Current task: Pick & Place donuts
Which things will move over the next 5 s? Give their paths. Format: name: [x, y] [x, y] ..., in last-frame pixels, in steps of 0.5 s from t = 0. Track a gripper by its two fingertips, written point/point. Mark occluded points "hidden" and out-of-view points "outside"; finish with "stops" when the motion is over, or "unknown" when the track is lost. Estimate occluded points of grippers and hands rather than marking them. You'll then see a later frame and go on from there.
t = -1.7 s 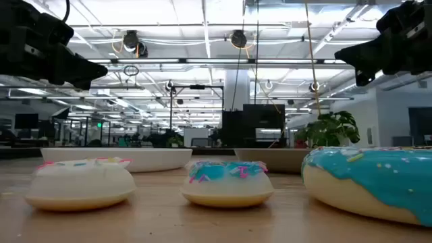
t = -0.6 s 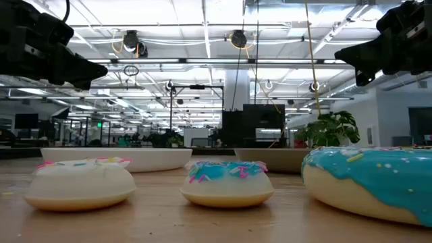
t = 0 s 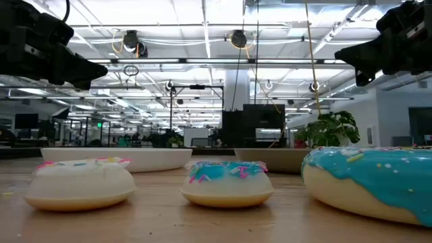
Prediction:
robot's left gripper: [109, 71]/[107, 70] [109, 71]/[107, 70] [109, 71]/[107, 70] [109, 71]/[107, 70] [109, 71]/[107, 70] [109, 71]/[107, 70] [110, 65]/[108, 64] [111, 54]/[109, 51] [109, 18]/[107, 14] [61, 34]/[61, 34] outside
robot's right gripper: [342, 75]/[342, 75] [342, 75]/[342, 75] [342, 75]/[342, 75] [342, 75]/[342, 75] [342, 75]/[342, 75] [342, 75]/[342, 75] [341, 70]/[341, 70] [341, 66]/[341, 66] [341, 53]/[341, 53] [341, 64]/[341, 64] [350, 50]/[350, 50]

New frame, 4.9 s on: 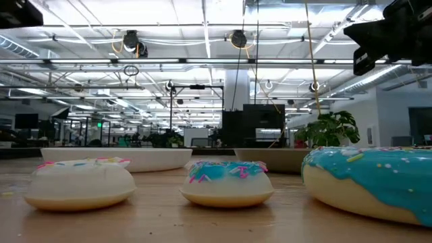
pink frosted donut: hidden hidden hidden hidden hidden hidden [68, 65] [102, 104] [127, 135] [130, 141] [123, 135]
robot's left gripper: outside outside outside outside outside outside outside [124, 104]/[123, 104] [130, 142]/[124, 142] [139, 140]/[127, 143] [129, 137]/[118, 138]

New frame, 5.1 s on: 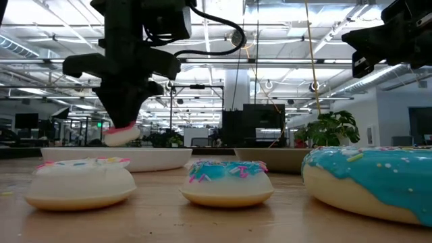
pink frosted donut: [122, 134] [130, 135] [139, 135] [141, 135] [138, 134] [146, 133] [158, 135] [165, 147] [157, 154] stops
robot's left gripper: [124, 137]/[121, 138] [148, 134]/[133, 138] [147, 133]/[140, 139] [145, 132]/[140, 138] [147, 129]/[143, 136] [152, 129]/[151, 134] [162, 129]/[161, 129] [163, 129]/[162, 129] [143, 91]/[136, 83] [71, 55]/[62, 49] [9, 75]/outside
robot's right gripper: [348, 59]/[348, 59] [348, 58]/[348, 58] [342, 62]/[342, 62] [288, 73]/[288, 73] [189, 101]/[189, 101] [159, 113]/[159, 113] [159, 118]/[159, 118] [161, 125]/[161, 125] [215, 46]/[215, 46] [331, 11]/[331, 11] [342, 26]/[342, 26]

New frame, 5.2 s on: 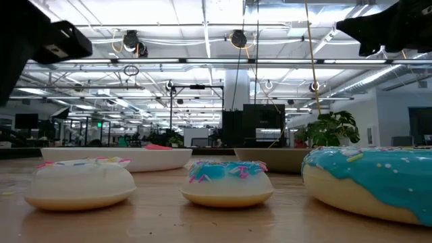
chocolate frosted donut: hidden hidden hidden hidden [69, 51] [94, 93] hidden hidden hidden hidden hidden
robot's left gripper: outside [8, 140]/outside outside outside [23, 82]/[21, 81] [118, 86]/[117, 85] [120, 144]/[119, 144] [121, 149]/[117, 150] [134, 121]/[124, 118] [152, 43]/[149, 38] [135, 35]/[135, 34]

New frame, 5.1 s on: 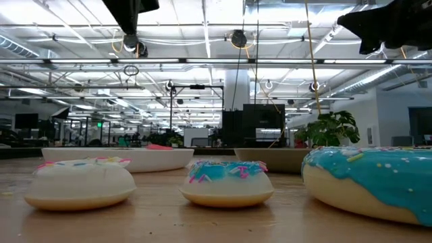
white sprinkled donut: [80, 184] [80, 184] [80, 184] [80, 184] [80, 184] [80, 184] [80, 184] [78, 186] [79, 161] [83, 94] [101, 5]
robot's left gripper: [130, 36]/[129, 35] [126, 26]/[126, 25] [147, 35]/[146, 34] [162, 32]/[161, 31] [166, 58]/[165, 58] [147, 120]/[110, 116] [162, 129]/[100, 126] [154, 161]/[94, 171] [140, 190]/[67, 208] [100, 195]/[96, 195] [115, 23]/[112, 21]
robot's right gripper: [343, 22]/[343, 22] [359, 25]/[359, 25] [358, 43]/[358, 43] [346, 50]/[346, 50] [346, 46]/[346, 46] stops

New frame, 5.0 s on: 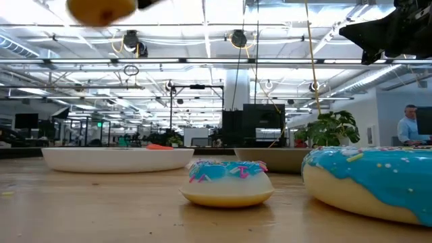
white sprinkled donut: [101, 5] [95, 0] [121, 84] [90, 149] [90, 139] [90, 129] [83, 130] [86, 132] [89, 135] [95, 134] [103, 131]
robot's left gripper: [115, 23]/[112, 21] [114, 1]/[114, 1] [124, 92]/[123, 92] [95, 156]/[91, 157] [109, 146]/[88, 149] [111, 134]/[89, 136] [95, 135]/[88, 135] [125, 130]/[101, 138] [103, 131]/[98, 139] [97, 125]/[92, 133] [106, 126]/[104, 132]
robot's right gripper: [346, 45]/[346, 45] [346, 44]/[346, 44] [346, 45]/[346, 45] [346, 46]/[346, 46] [346, 46]/[346, 46] [346, 45]/[346, 45] [346, 45]/[346, 45] [346, 47]/[346, 47] [307, 42]/[307, 42] [206, 56]/[206, 56] [164, 92]/[164, 92]

